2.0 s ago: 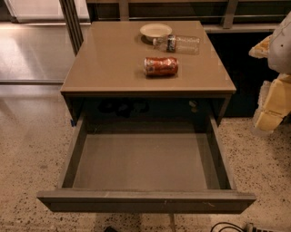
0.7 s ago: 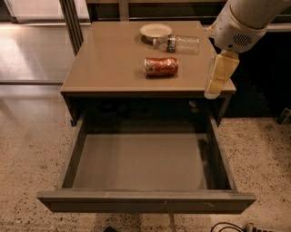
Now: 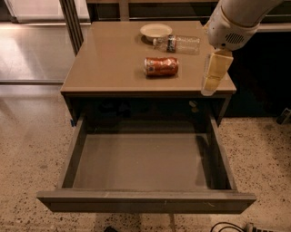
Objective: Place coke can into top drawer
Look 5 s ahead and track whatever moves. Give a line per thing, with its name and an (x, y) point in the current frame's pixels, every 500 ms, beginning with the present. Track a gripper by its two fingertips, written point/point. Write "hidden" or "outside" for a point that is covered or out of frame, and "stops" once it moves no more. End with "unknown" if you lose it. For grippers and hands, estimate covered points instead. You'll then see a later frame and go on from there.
red coke can: (161, 67) (161, 67) (161, 67) (161, 67) (163, 70) (164, 72) (165, 73) (165, 74) (163, 74) (163, 79) (161, 96)
robot gripper with yellow fingers: (206, 93)/(205, 32) (192, 79)/(188, 26) (178, 78)/(176, 33) (167, 81)/(166, 44) (162, 82)/(161, 53) (156, 84)/(155, 62) (154, 84)/(153, 65) (154, 85)/(154, 67) (153, 85)/(152, 66) (153, 91)/(150, 71) (152, 109)/(145, 87)

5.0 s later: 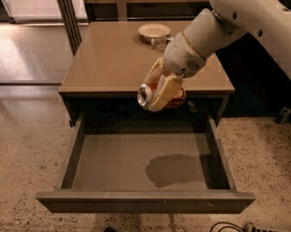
red coke can: (161, 96) (148, 117) (148, 129) (147, 146) (141, 160) (142, 164) (141, 174) (143, 175) (143, 175) (143, 172) (144, 172)
robot gripper with yellow fingers: (152, 109)/(145, 87) (141, 131)/(133, 108) (141, 142)/(134, 120) (138, 158)/(134, 137) (131, 171)/(130, 150) (131, 175)/(130, 155) (128, 185)/(128, 166) (130, 186)/(131, 166) (130, 186)/(130, 166) (131, 185)/(132, 159) (135, 189)/(139, 147)

